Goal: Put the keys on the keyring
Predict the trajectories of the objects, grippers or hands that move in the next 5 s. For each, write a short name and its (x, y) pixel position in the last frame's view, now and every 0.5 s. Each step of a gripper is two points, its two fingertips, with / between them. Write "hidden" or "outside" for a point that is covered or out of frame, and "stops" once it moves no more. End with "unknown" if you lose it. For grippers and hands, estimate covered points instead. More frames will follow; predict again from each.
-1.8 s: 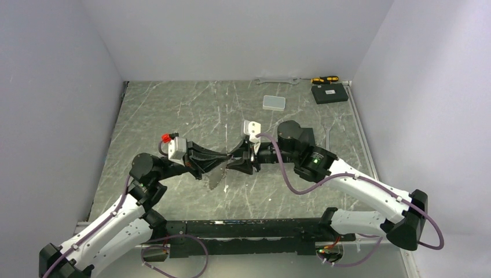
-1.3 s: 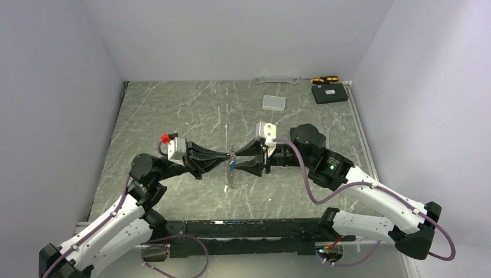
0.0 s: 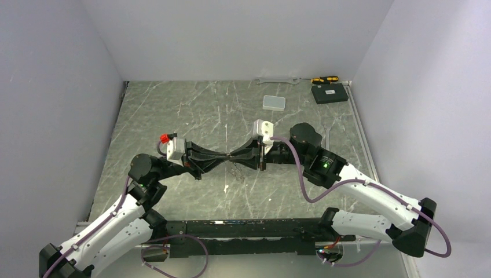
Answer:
metal plate with keyrings: (234, 170) (224, 174) (228, 172) (233, 171) (232, 173) (231, 175) (232, 177) (234, 177) (233, 175) (233, 172) (230, 172)
blue-headed key: hidden hidden hidden hidden hidden hidden (239, 170) (239, 169) (237, 168) (235, 160) hidden
robot's left gripper: (229, 156)/(229, 156) (228, 156)/(228, 156) (228, 156)/(228, 156) (220, 151)/(222, 160) (226, 153)/(227, 158) (231, 158)/(232, 161) (234, 161)/(234, 163) (235, 163)/(235, 163) (229, 159)/(229, 159) (228, 157)/(228, 157) (229, 154)/(229, 154)
robot's right gripper: (229, 158)/(230, 154) (229, 156)/(229, 156) (230, 157)/(230, 157) (233, 159)/(233, 158) (234, 161)/(234, 160) (234, 163)/(234, 162) (234, 162)/(234, 162) (236, 163)/(236, 162) (234, 160)/(238, 147) (238, 159)/(240, 148) (235, 165)/(234, 155)

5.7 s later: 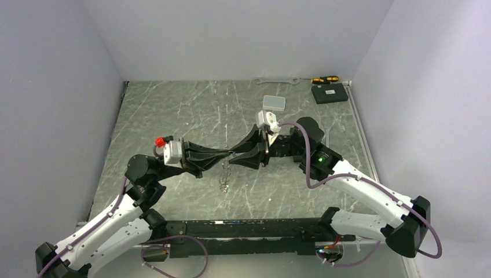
metal plate with keyrings: (225, 172) (227, 171) (230, 170) (231, 169) (231, 170) (232, 170) (230, 170) (235, 170) (240, 169) (232, 173) (232, 176)
robot's left gripper: (230, 152)/(230, 152) (229, 151)/(229, 151) (229, 151)/(229, 151) (229, 151)/(229, 151) (229, 151)/(229, 151) (229, 151)/(229, 151) (227, 147)/(230, 159) (216, 143)/(221, 158) (231, 151)/(232, 164) (234, 157)/(235, 162) (236, 158)/(236, 160)
robot's right gripper: (229, 161)/(228, 152) (235, 163)/(235, 148) (236, 159)/(237, 146) (233, 154)/(233, 149) (232, 155)/(232, 150) (231, 153)/(231, 152) (232, 154)/(232, 153) (237, 147)/(237, 147) (241, 152)/(241, 152) (239, 159)/(239, 159) (238, 161)/(238, 161)

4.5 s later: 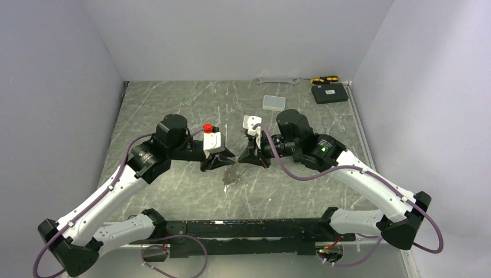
metal plate with keyrings: (232, 173) (232, 176) (237, 175) (233, 169) (233, 168) (229, 169) (227, 168) stops
robot's left gripper: (235, 157)/(235, 162) (236, 158)/(236, 160) (235, 159)/(235, 159) (228, 151)/(228, 151) stops
robot's right gripper: (239, 159)/(239, 159) (238, 161)/(238, 161) (237, 166)/(238, 158) (237, 162)/(239, 150) (230, 155)/(231, 149) (231, 153)/(232, 148) (232, 151)/(232, 150) (232, 151)/(232, 151) (232, 151)/(232, 151) (232, 155)/(233, 147) (229, 154)/(231, 145)

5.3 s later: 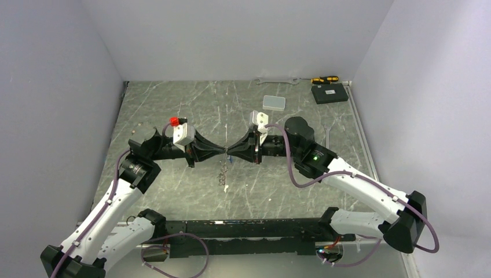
metal plate with keyrings: (223, 168) (223, 169) (224, 169) (230, 170) (233, 171) (235, 175) (238, 178) (237, 179) (232, 174) (228, 166) (229, 169)
blue-headed key: (230, 159) (230, 159) hidden hidden (244, 164) (244, 167) (244, 169) (244, 170) (239, 165) (232, 159) (231, 160)
robot's left gripper: (225, 150)/(225, 150) (225, 150)/(225, 150) (225, 150)/(225, 150) (224, 144)/(225, 156) (226, 145)/(227, 158) (231, 153)/(231, 161) (234, 159)/(233, 163) (235, 163)/(235, 163) (231, 157)/(231, 157) (226, 150)/(226, 150) (226, 152)/(226, 152)
robot's right gripper: (227, 151)/(227, 149) (226, 152)/(226, 149) (226, 151)/(226, 151) (233, 156)/(233, 155) (237, 156)/(237, 156) (236, 163)/(236, 163) (235, 164)/(235, 164) (235, 164)/(235, 164) (235, 164)/(237, 153) (238, 156)/(241, 143) (234, 162)/(235, 152)

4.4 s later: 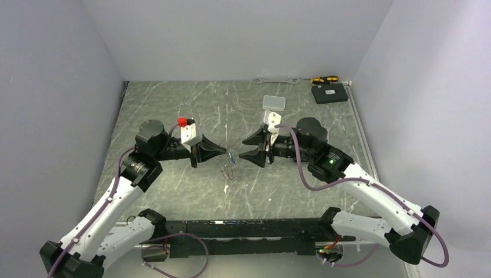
metal plate with keyrings: (228, 166) (229, 169) (229, 170) (229, 170) (230, 170) (230, 169) (229, 169) (228, 169) (226, 166) (221, 157) (217, 149)
blue-headed key: (232, 159) (231, 159) (231, 159) (231, 159) (230, 158) (230, 157) (229, 157) (229, 157) (228, 156) (224, 149) (221, 141)
robot's left gripper: (226, 151)/(226, 151) (226, 152)/(226, 152) (227, 154)/(227, 154) (227, 154)/(227, 154) (226, 153)/(226, 153) (225, 152)/(225, 152) (225, 151)/(225, 151) (224, 150)/(224, 150) (221, 147)/(221, 147) (213, 133)/(213, 133) (207, 123)/(207, 123)
robot's right gripper: (239, 155)/(242, 142) (234, 162)/(235, 152) (233, 160)/(233, 152) (231, 154)/(232, 151) (231, 154)/(231, 153) (231, 154)/(231, 153) (231, 154)/(231, 153) (231, 154)/(231, 153) (230, 151)/(230, 150) (223, 138)/(223, 138) (217, 141)/(220, 134)

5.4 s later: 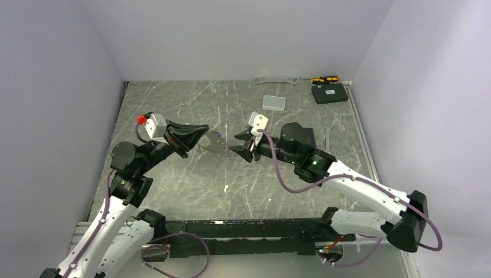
metal plate with keyrings: (213, 142) (216, 173) (221, 173) (219, 168) (217, 167) (221, 165) (224, 165) stops
blue-headed key: (218, 135) (218, 160) (223, 162) (223, 158) stops
robot's left gripper: (208, 126)/(208, 126) (216, 151)/(216, 151) (218, 153)/(218, 153) (219, 150)/(219, 150) (219, 145)/(219, 145) stops
robot's right gripper: (229, 147)/(234, 136) (235, 158)/(237, 146) (230, 167)/(230, 154) (224, 166)/(225, 154) (221, 162)/(222, 154) (223, 156)/(223, 155) (228, 150)/(229, 149) (226, 151)/(226, 151) (229, 156)/(230, 156) (233, 161)/(236, 152) (231, 163)/(235, 150)

